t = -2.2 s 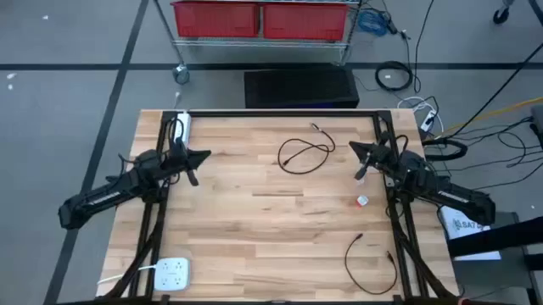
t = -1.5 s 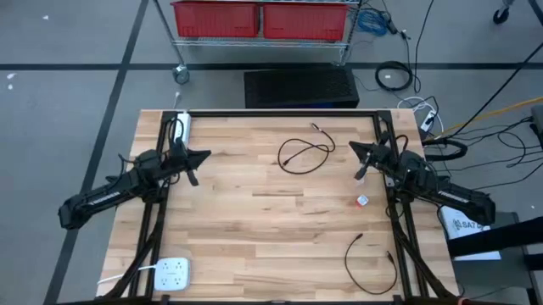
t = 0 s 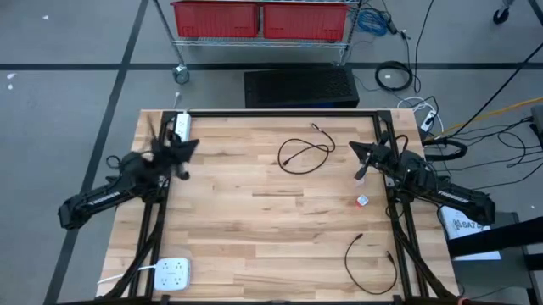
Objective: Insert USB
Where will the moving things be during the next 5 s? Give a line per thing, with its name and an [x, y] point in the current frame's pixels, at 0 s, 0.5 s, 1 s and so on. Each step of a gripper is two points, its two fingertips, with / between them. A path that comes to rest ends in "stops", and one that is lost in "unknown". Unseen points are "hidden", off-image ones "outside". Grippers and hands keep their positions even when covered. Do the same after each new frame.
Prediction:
robot's left gripper: [201, 141]/[201, 141] [208, 129]/[209, 131] [199, 121]/[206, 126] [181, 126]/[189, 130] [178, 125]/[185, 129] [181, 125]/[182, 125] [189, 131]/[189, 131] [207, 139]/[208, 139] [196, 108]/[197, 109] [173, 109]/[181, 113] [176, 117]/[177, 117]

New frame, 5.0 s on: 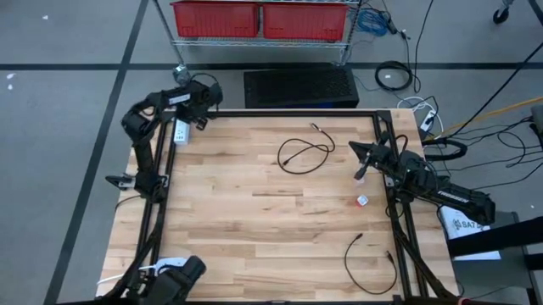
narrow white power strip: [182, 128] [187, 130] [204, 134] [224, 139] [245, 145] [257, 151] [264, 154] [269, 156] [274, 157] stops
robot's left gripper: [176, 117]/[177, 117] [183, 128]/[184, 128] [203, 134]/[204, 134] [222, 141]/[223, 142] [244, 150]/[244, 151] [254, 157]/[255, 158] [262, 163]/[262, 163] [271, 163]/[271, 164] stops
robot's right gripper: [349, 142]/[349, 142] [349, 142]/[349, 142] [349, 142]/[349, 142] [349, 142]/[349, 142] [349, 142]/[349, 142] [351, 142]/[351, 142] [348, 142]/[348, 141] [356, 156]/[356, 156] [370, 175]/[370, 175] [369, 186]/[369, 186] [372, 198]/[372, 198]

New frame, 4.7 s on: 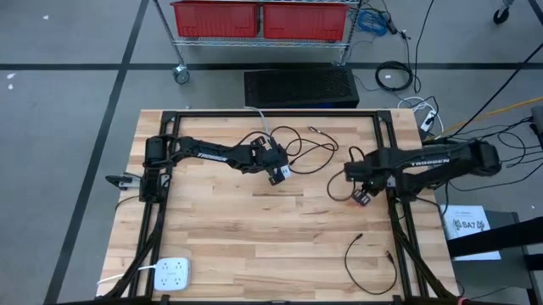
red and white USB charger: [361, 201] [361, 201] hidden hidden hidden hidden hidden hidden [305, 151] hidden hidden
robot's right gripper: [371, 192]/[371, 192] [372, 199]/[372, 199] [337, 192]/[337, 192] [329, 204]/[332, 199] [327, 207]/[337, 197] [328, 192]/[329, 192] [321, 182]/[323, 180] [307, 168]/[309, 162] [306, 157]/[307, 147] [302, 157]/[302, 147] [301, 160]/[301, 154]

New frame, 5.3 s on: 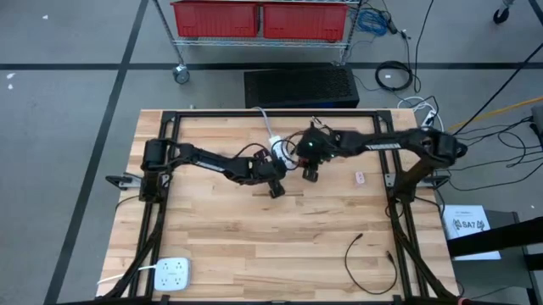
red and white USB charger: [297, 152] [289, 161] [286, 173] [296, 176] [298, 180] stops
robot's left gripper: [280, 171]/[280, 172] [274, 162]/[274, 162] [267, 175]/[267, 176] stops
robot's right gripper: [299, 165]/[300, 159] [283, 164]/[286, 159] [281, 177]/[284, 171] [295, 180]/[299, 176] [294, 185]/[299, 178] [300, 180]/[300, 179] [305, 184]/[305, 183] [301, 185]/[302, 184] [298, 181]/[299, 179] [302, 186]/[303, 184] [301, 181]/[302, 179]

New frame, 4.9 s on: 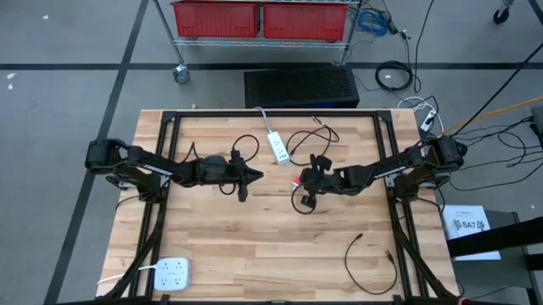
red and white USB charger: [298, 181] [291, 180] [284, 178] [282, 178] [282, 178] [284, 177] [288, 174] hidden hidden hidden [276, 190]
robot's right gripper: [300, 180]/[301, 179] [300, 182]/[301, 180] [302, 187]/[303, 185] [288, 180]/[289, 176] [286, 180]/[287, 169] [281, 187]/[281, 177] [291, 168]/[291, 161] [292, 149]/[291, 143] [290, 150]/[288, 144] [292, 161]/[291, 155] [277, 196]/[276, 191]

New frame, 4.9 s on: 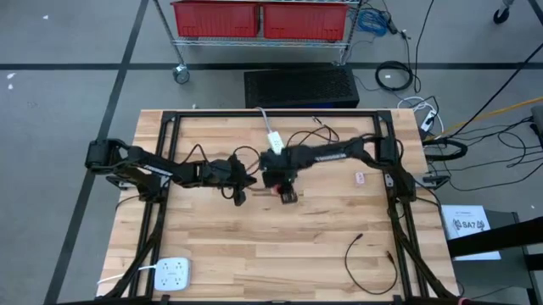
red and white USB charger: [277, 190] [271, 191] [268, 190] [267, 190] [267, 190] [267, 190] [267, 191] [267, 192] [269, 193] [270, 196] [269, 197]
robot's left gripper: [256, 180]/[257, 182] [258, 181]/[259, 188] [259, 182]/[259, 191] [262, 185]/[262, 194] [270, 186]/[269, 195] [269, 186]/[268, 195] [270, 186]/[269, 194] [270, 187]/[269, 196] [269, 193]/[268, 199] [274, 193]/[273, 196] [272, 191]/[270, 200]
robot's right gripper: [279, 193]/[278, 187] [269, 199]/[268, 188] [275, 195]/[274, 181] [299, 193]/[300, 183] [293, 194]/[294, 186] stops

